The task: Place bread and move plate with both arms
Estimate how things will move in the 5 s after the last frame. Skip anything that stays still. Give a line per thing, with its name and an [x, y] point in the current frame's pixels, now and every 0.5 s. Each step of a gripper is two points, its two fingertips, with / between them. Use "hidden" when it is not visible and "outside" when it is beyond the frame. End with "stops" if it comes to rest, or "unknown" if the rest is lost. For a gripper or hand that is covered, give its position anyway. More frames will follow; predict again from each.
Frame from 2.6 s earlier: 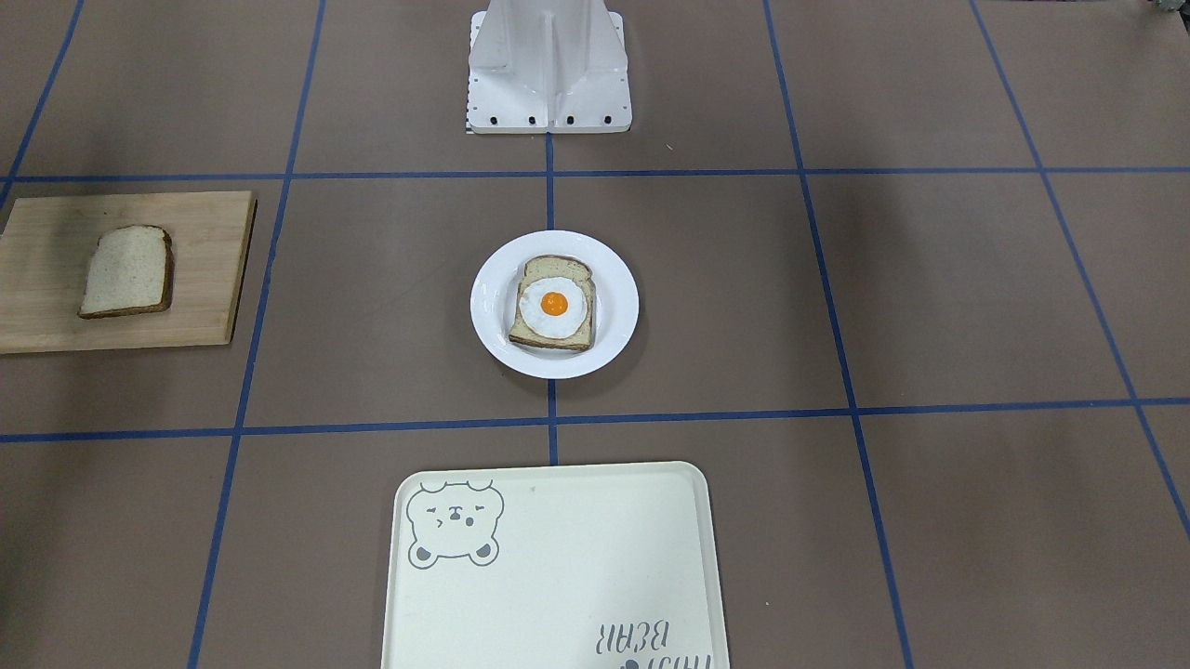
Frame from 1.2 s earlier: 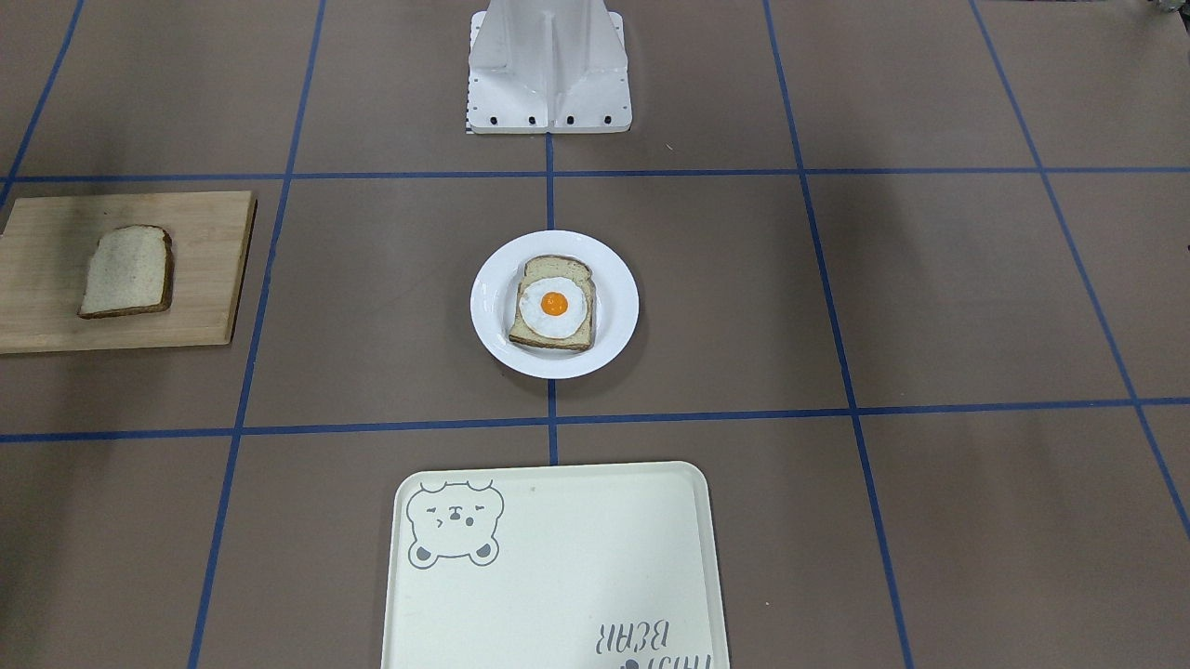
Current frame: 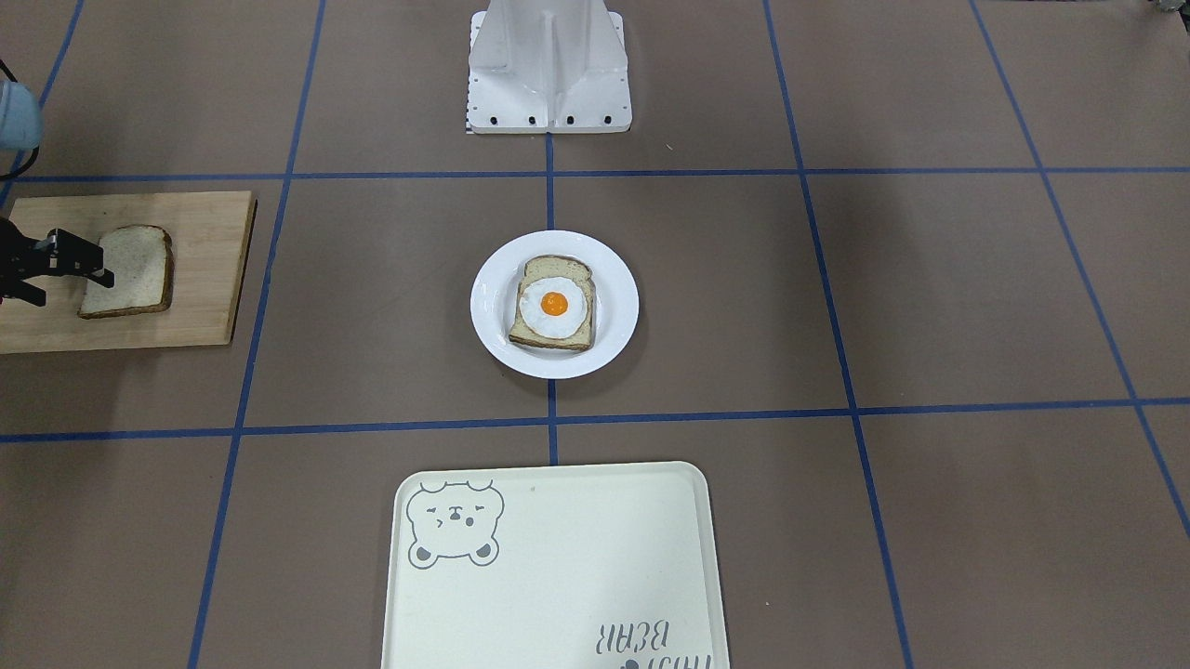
plain bread slice: [128, 271] [128, 271] [140, 268] [153, 264] [160, 262] [160, 262] [160, 262] [160, 262] [164, 262] [232, 266] [299, 270]
robot's right gripper: [108, 282]/[45, 299] [123, 291]/[65, 306] [116, 295]/[99, 300] [121, 291]/[121, 291] [127, 291]/[127, 291] [123, 296]/[110, 299] [128, 296]/[114, 300] [130, 293]/[117, 296] [124, 292]/[123, 293] [128, 279]/[127, 279] [212, 291]/[211, 291]

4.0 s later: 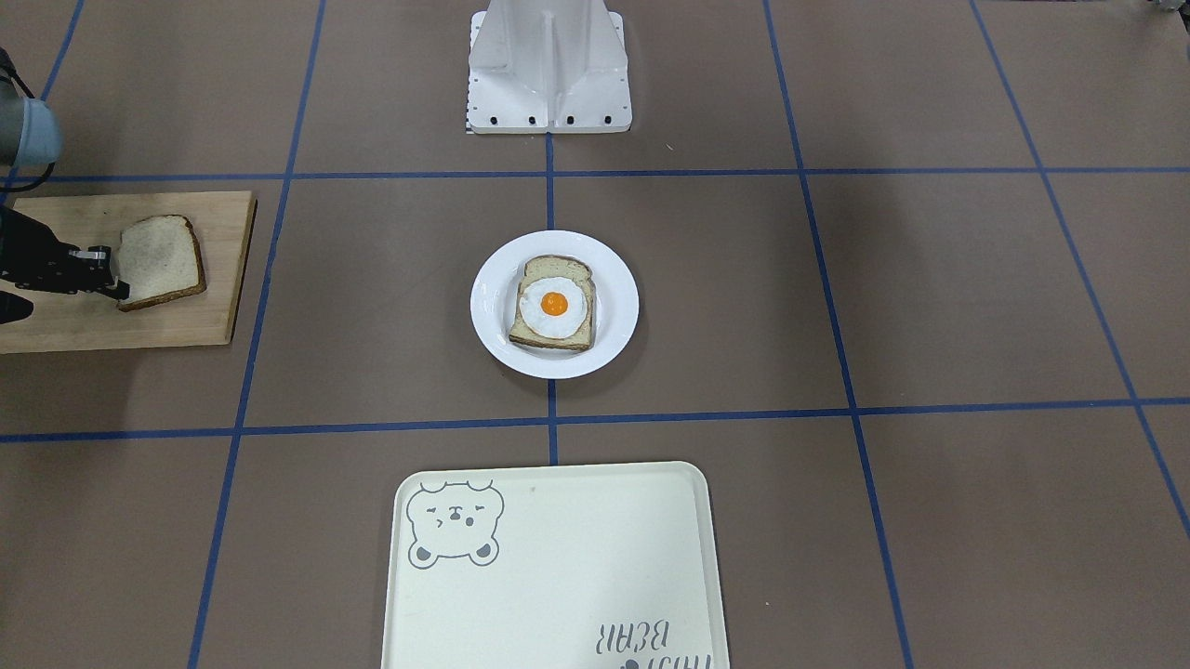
plain bread slice: [160, 262] [228, 266] [296, 270] [377, 274] [470, 278] [556, 283] stops
robot's left gripper: outside outside outside outside/[1188, 254] outside/[1188, 257] outside/[1182, 255] [1181, 282]/[1118, 273] [964, 302]/[913, 293] [763, 298]/[720, 285] [697, 305]/[663, 294] [648, 297]/[621, 287]
robot's right gripper: [124, 293]/[123, 293] [128, 280]/[127, 280] [203, 291]/[202, 291] [401, 290]/[400, 290] [508, 288]/[507, 288] [519, 292]/[518, 292] [517, 296]/[514, 295] [507, 309]/[474, 304] [386, 336]/[331, 336] [240, 351]/[181, 359] [134, 351]/[68, 368]

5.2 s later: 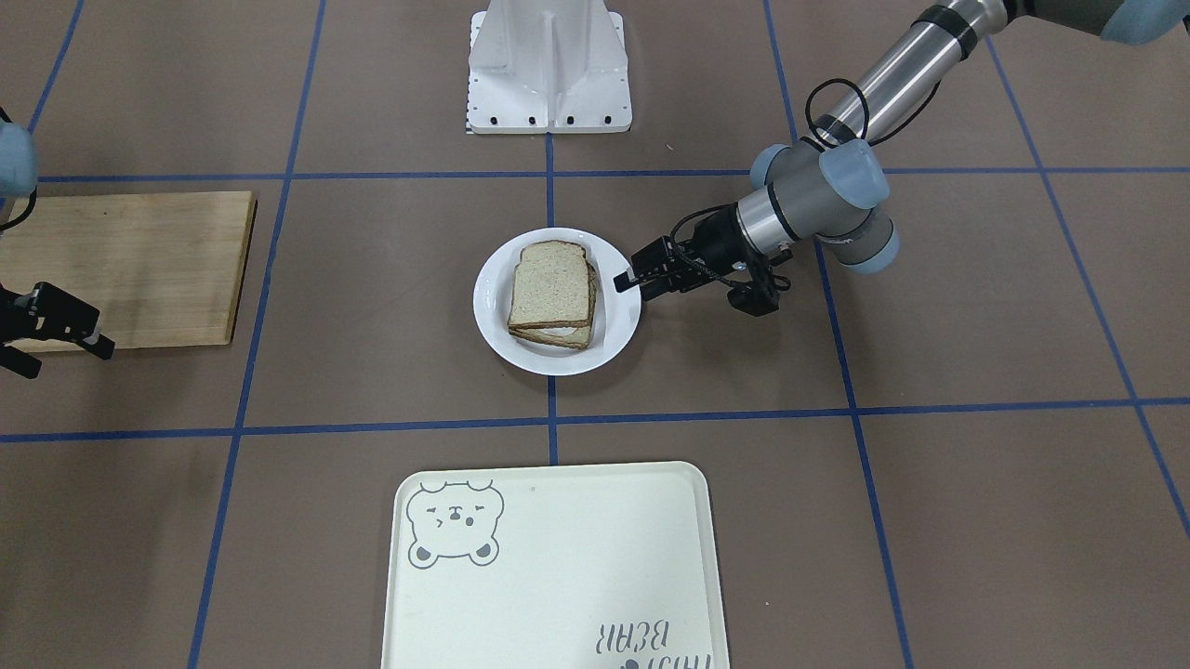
plain bread slice: [552, 286] [552, 286] [544, 292] [534, 299] [529, 323] [543, 431] [557, 540] [602, 586] stops
white round plate: [558, 301] [558, 301] [551, 307] [544, 314] [540, 337] [559, 441] [578, 545] [625, 580] stops
bread slice with fried egg: [554, 303] [554, 303] [547, 308] [540, 315] [537, 337] [556, 440] [576, 543] [621, 583] stops
robot's left gripper: [640, 296]/[616, 286] [628, 292]/[605, 283] [616, 286]/[597, 278] [599, 279]/[597, 278] [582, 291]/[581, 290] [553, 349]/[552, 349] [591, 465]/[590, 465] [636, 511]/[635, 513] [618, 481]/[615, 495] [680, 388]/[674, 406] [908, 381]/[887, 388]
robot's right gripper: [111, 353]/[42, 371] [97, 354]/[27, 372] [96, 353]/[26, 371] [96, 352]/[26, 370] [73, 343]/[5, 360] [46, 333]/outside [36, 323]/outside [35, 323]/outside [30, 324]/outside [22, 330]/outside outside

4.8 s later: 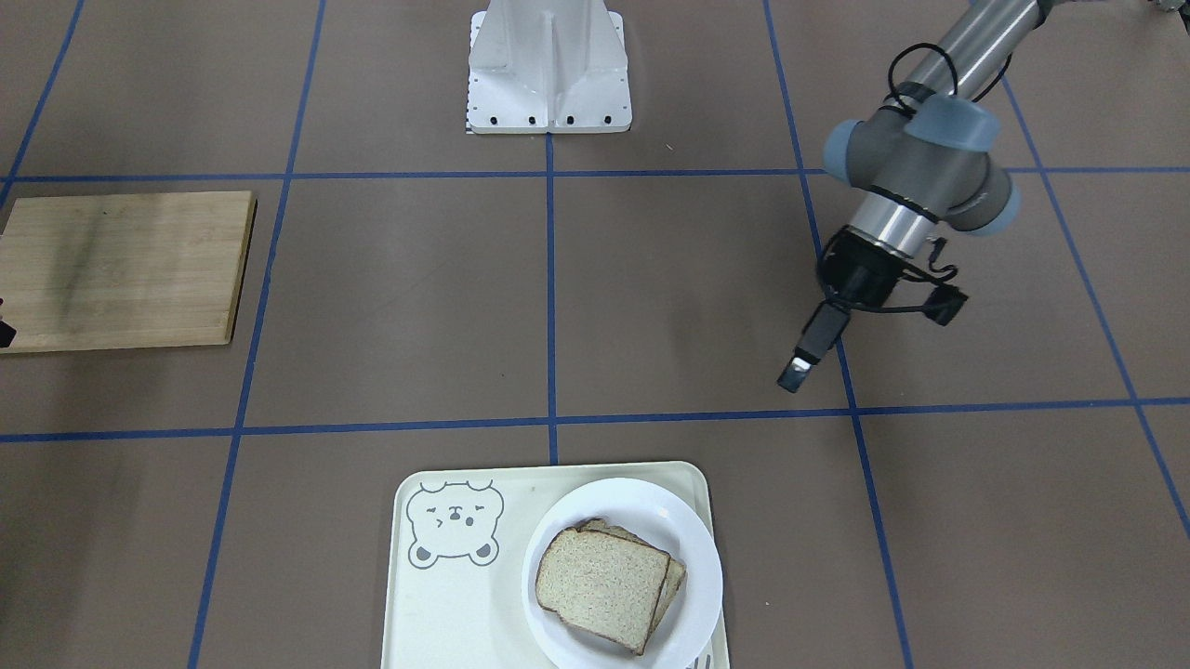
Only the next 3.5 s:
robot's left gripper: [796, 375]/[788, 386] [1073, 386]/[1018, 393] outside/[1161, 343] outside/[1180, 287] outside/[1165, 271] stops
robot's right gripper: [7, 340]/outside outside outside outside outside outside outside outside

